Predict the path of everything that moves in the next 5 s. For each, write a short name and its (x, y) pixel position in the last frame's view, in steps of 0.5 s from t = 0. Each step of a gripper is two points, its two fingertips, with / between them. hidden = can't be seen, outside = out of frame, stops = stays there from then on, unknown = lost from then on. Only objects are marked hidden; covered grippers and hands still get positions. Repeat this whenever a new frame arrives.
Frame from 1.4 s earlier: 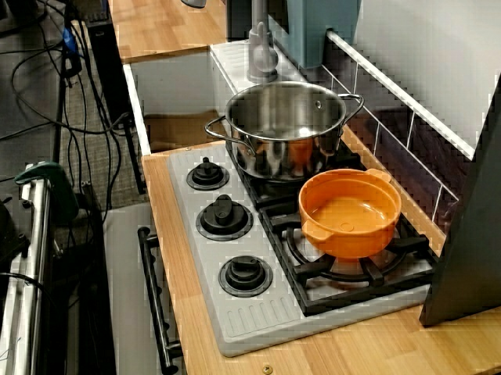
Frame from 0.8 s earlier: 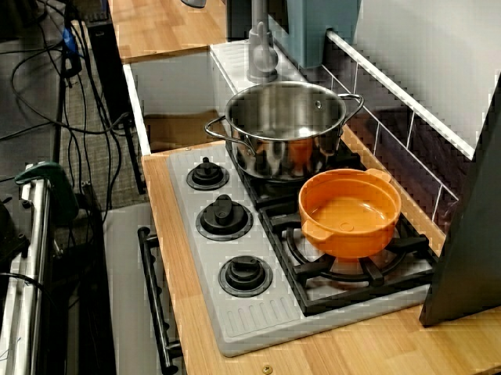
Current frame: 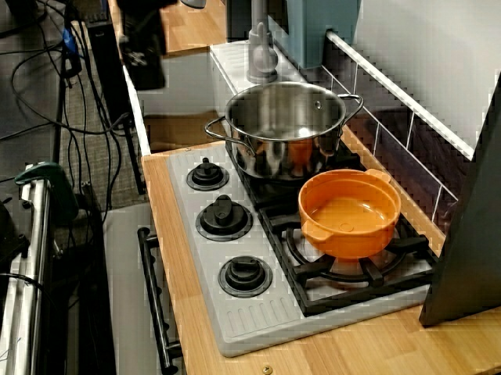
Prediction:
black robot gripper: (150, 87)/(142, 61) (184, 86)/(177, 59) (218, 85)/(211, 58) (253, 88)/(245, 61) (324, 125)/(313, 94) (383, 174)/(369, 137) (381, 211)/(370, 170) (374, 224)/(364, 181) (376, 232)/(365, 190) (379, 242)/(367, 200) (380, 257)/(367, 214)

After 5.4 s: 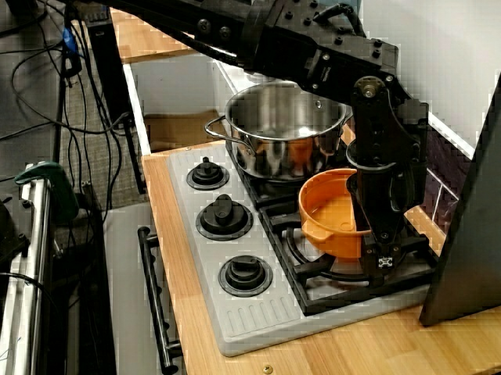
orange two-handled pot: (349, 213) (354, 211) (354, 198) (338, 168) (320, 152) (321, 124) (322, 85) (314, 62) (297, 37) (298, 35) (299, 24)
black robot gripper: (379, 273)/(366, 230) (371, 261)/(367, 246) (360, 238)/(357, 223) (342, 208)/(340, 193) (322, 190)/(320, 175) (318, 157)/(318, 144) (322, 118)/(321, 106) (319, 95)/(317, 84) (305, 71)/(303, 60) (307, 76)/(304, 66) (313, 59)/(310, 49)

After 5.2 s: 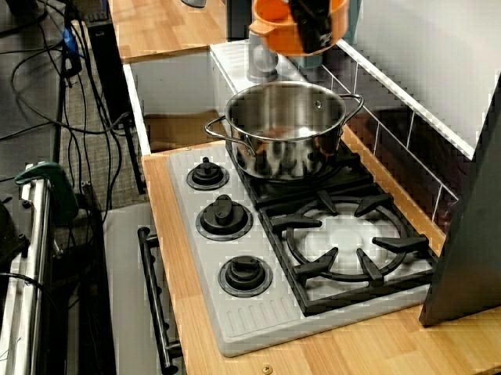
orange two-handled pot: (300, 20) (309, 23) (315, 39) (313, 53) (314, 56) (307, 91) (290, 125) (277, 138) (273, 157) (278, 190) (300, 204)
black robot gripper: (316, 50)/(312, 41) (326, 43)/(322, 36) (327, 49)/(324, 42) (319, 56)/(318, 48) (315, 53)/(315, 46) (300, 95)/(301, 86) (274, 148)/(277, 136) (259, 177)/(262, 162) (258, 198)/(261, 183) (262, 232)/(266, 217) (288, 246)/(290, 231)

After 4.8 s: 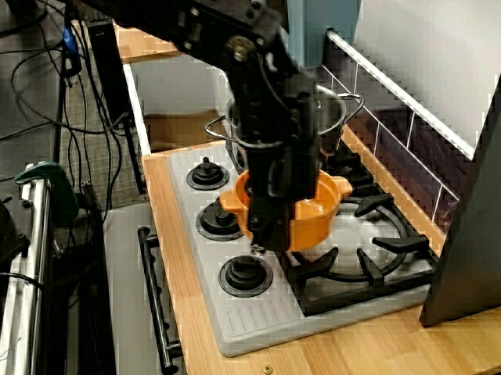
orange two-handled pot: (287, 208) (320, 199) (324, 208) (323, 216) (323, 219) (323, 220) stops
black robot gripper: (272, 249)/(276, 234) (310, 241)/(313, 226) (315, 252)/(317, 236) (314, 263)/(317, 243) (314, 259)/(318, 226) (312, 246)/(318, 202) (311, 191)/(310, 152) (315, 184)/(305, 146) (312, 191)/(300, 154) (307, 196)/(295, 160) (304, 202)/(294, 169)

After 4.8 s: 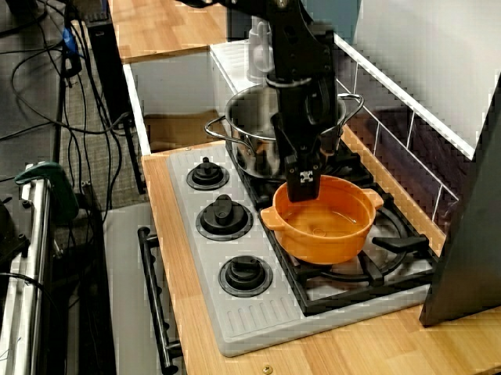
orange two-handled pot: (323, 220) (321, 227) (319, 233) (316, 238) (310, 235) (303, 232) (303, 220) (309, 194) (313, 161) (318, 130) (324, 111)
black robot gripper: (304, 200)/(293, 163) (303, 205)/(295, 176) (303, 210)/(298, 189) (302, 213)/(299, 199) (299, 207)/(296, 194) (295, 202)/(293, 188) (295, 189)/(294, 176) (301, 163)/(299, 151) (305, 132)/(302, 120) (309, 101)/(306, 90) (313, 83)/(311, 72)

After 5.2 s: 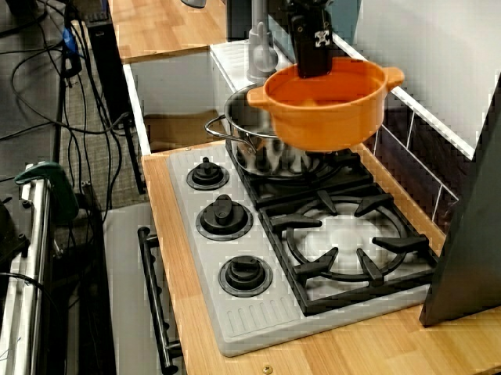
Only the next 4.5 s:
orange two-handled pot: (326, 104) (326, 107) (315, 115) (300, 147) (293, 163) (290, 186) (291, 216) (297, 220) (305, 208) (312, 198)
black robot gripper: (315, 76)/(312, 66) (319, 74)/(316, 64) (319, 80)/(321, 70) (316, 111)/(322, 101) (315, 132)/(323, 123) (316, 158)/(324, 148) (315, 186)/(323, 176) (310, 188)/(315, 177) (303, 176)/(304, 164) (297, 166)/(296, 154)

